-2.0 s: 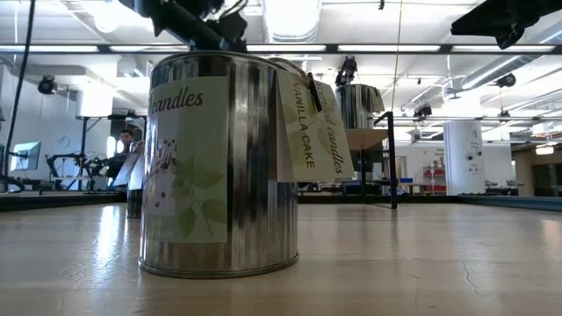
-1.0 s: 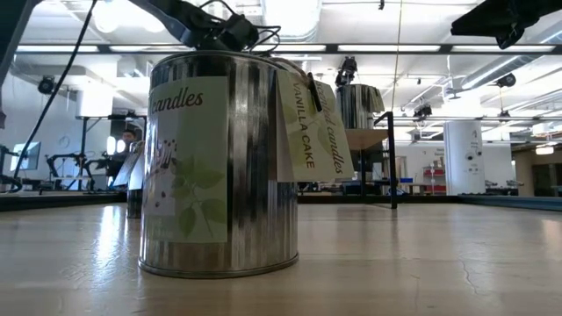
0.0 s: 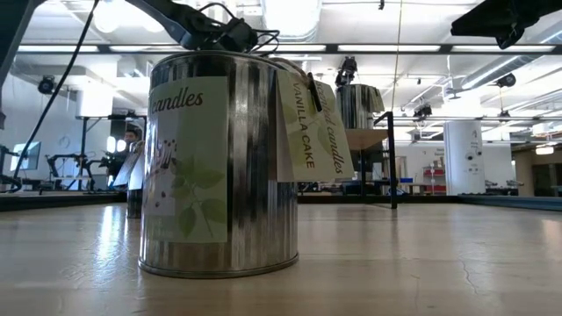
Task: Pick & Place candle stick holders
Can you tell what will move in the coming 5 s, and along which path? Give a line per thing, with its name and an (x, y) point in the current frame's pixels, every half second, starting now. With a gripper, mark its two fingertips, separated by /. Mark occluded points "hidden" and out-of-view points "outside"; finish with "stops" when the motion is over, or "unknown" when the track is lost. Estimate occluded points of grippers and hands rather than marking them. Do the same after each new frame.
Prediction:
gold ribbed candlestick holder: hidden hidden hidden hidden hidden hidden hidden hidden (0, 193) (15, 186) (37, 177)
robot's left gripper: (273, 111)/(280, 107) (269, 112)/(279, 106) (249, 87)/(257, 78) (220, 1)/outside (131, 7)/outside (59, 81)/(22, 18) (10, 122)/outside outside outside (0, 155)/outside (77, 146)/(46, 104)

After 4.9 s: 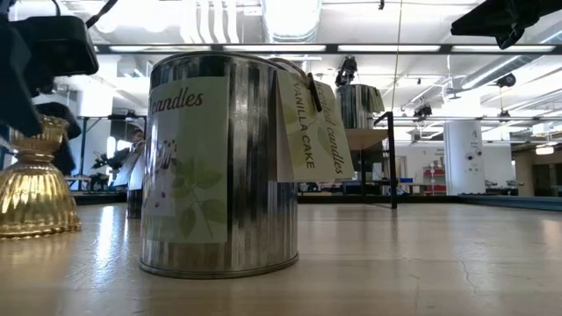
gold ribbed candlestick holder: (36, 177) (41, 177) (44, 169) (113, 112) hidden hidden hidden hidden hidden hidden hidden
robot's left gripper: (67, 147)/(33, 102) (72, 149)/(40, 104) (71, 134)/(54, 109) (130, 75)/(121, 45) (230, 60)/(235, 45) (265, 89)/(272, 83) (273, 98)/(280, 93) (268, 102)/(275, 97) (270, 101)/(277, 96) (271, 103)/(278, 97) (275, 99)/(283, 92)

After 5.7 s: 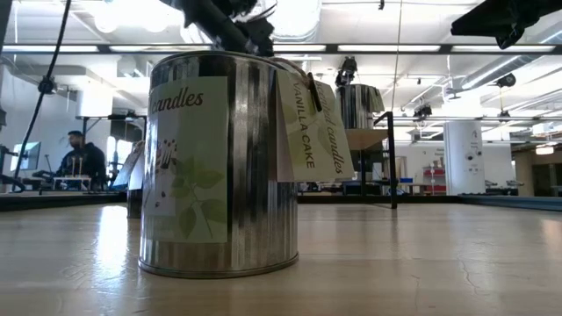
robot's left gripper: (270, 87)/(281, 76) (222, 49)/(231, 34) (163, 55)/(178, 40) (113, 122)/(136, 91) (122, 179)/(131, 137) (145, 174)/(139, 160) (162, 171)/(155, 159) (185, 170)/(170, 164) (212, 172)/(200, 165) (239, 169)/(230, 160) (253, 182)/(248, 172)

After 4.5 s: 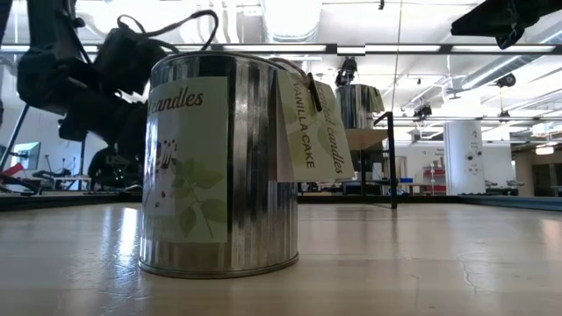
silver candle tin with tag: hidden hidden hidden hidden (239, 69) (231, 71) (223, 77) hidden hidden hidden hidden
robot's left gripper: (239, 169)/(230, 160) (253, 182)/(248, 172) (255, 165)/(252, 153) (248, 103)/(256, 91) (235, 75)/(247, 62) (233, 76)/(245, 63) (225, 85)/(240, 75) (230, 103)/(245, 95) (231, 118)/(245, 110) (229, 123)/(243, 115) (228, 124)/(242, 116)

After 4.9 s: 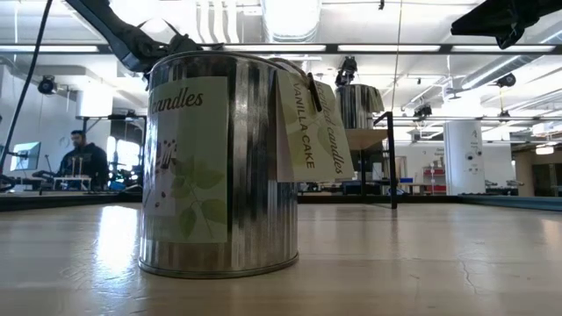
robot's left gripper: (229, 124)/(242, 116) (228, 124)/(243, 115) (229, 124)/(244, 113) (230, 123)/(244, 112) (228, 122)/(241, 111) (224, 118)/(236, 108) (220, 113)/(231, 105) (220, 112)/(230, 106) (220, 110)/(231, 105) (223, 101)/(234, 96) (227, 87)/(237, 80)

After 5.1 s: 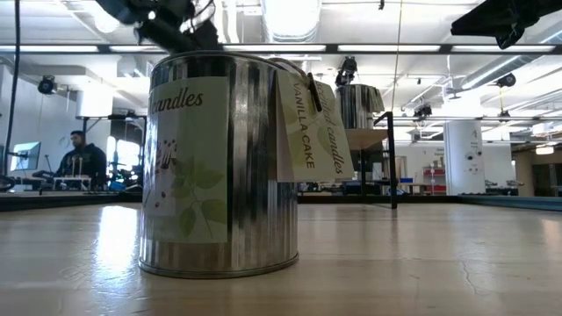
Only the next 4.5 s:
silver candle tin with tag: (220, 164) (220, 164) (220, 164) (220, 164) (220, 164) (235, 164) (275, 165) (328, 162) (380, 158) (422, 155)
robot's left gripper: (227, 81)/(237, 72) (227, 12)/outside outside (201, 65)/(168, 11) (187, 141)/(137, 101) (223, 139)/(143, 78) (279, 127)/(219, 51) (326, 146)/(286, 75) (370, 122)/(340, 21) (396, 123)/(363, 23)

